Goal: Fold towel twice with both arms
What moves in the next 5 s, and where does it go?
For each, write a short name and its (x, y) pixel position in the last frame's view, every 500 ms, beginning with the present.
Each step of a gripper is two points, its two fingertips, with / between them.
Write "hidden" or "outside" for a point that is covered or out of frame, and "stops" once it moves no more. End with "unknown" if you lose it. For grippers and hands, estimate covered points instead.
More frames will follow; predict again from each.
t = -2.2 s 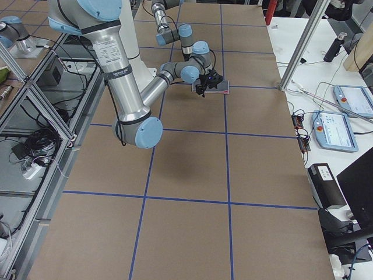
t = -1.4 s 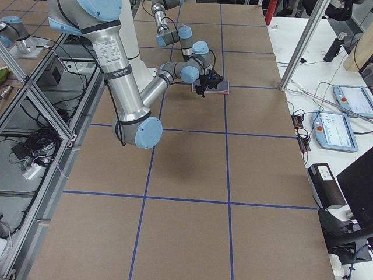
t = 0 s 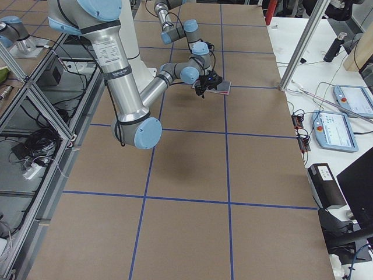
grey and pink towel: (214, 86) (218, 86) (221, 86) stops
robot's left gripper: (203, 75)/(203, 75) (218, 74)/(218, 74) (227, 78)/(227, 78) (230, 79)/(230, 79) (233, 79)/(233, 79) (235, 79)/(235, 79) (235, 76)/(244, 76) (234, 75)/(245, 75) (229, 78)/(240, 79) (221, 81)/(231, 83) (223, 77)/(233, 78)
robot's right gripper: (215, 90)/(204, 97) (215, 90)/(204, 98) (216, 90)/(205, 98) (217, 92)/(205, 100) (216, 93)/(205, 101) (216, 93)/(205, 101) (217, 92)/(205, 100) (217, 91)/(206, 99) (223, 90)/(212, 98) stops

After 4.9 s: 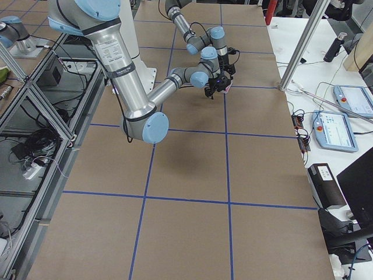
robot's left gripper: (222, 78)/(232, 79) (222, 75)/(233, 77) (221, 76)/(231, 77) (222, 74)/(232, 76) (225, 62)/(234, 63) (219, 39)/(223, 44) (215, 18)/(213, 24) (213, 5)/(210, 10) outside/(208, 5) stops
robot's right gripper: (224, 90)/(213, 98) (224, 91)/(213, 99) (225, 91)/(214, 99) (225, 91)/(214, 99) (231, 92)/(220, 100) (236, 100)/(227, 111) (227, 123)/(222, 137) (215, 152)/(215, 170) (210, 164)/(211, 183) (209, 165)/(210, 184) (204, 162)/(204, 181)

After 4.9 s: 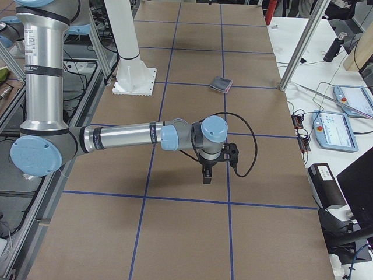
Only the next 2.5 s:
robot's right gripper: (205, 162)/(206, 181) (203, 165)/(204, 184) (200, 163)/(201, 182) (199, 163)/(199, 183) (199, 166)/(199, 185) (200, 168)/(200, 187)

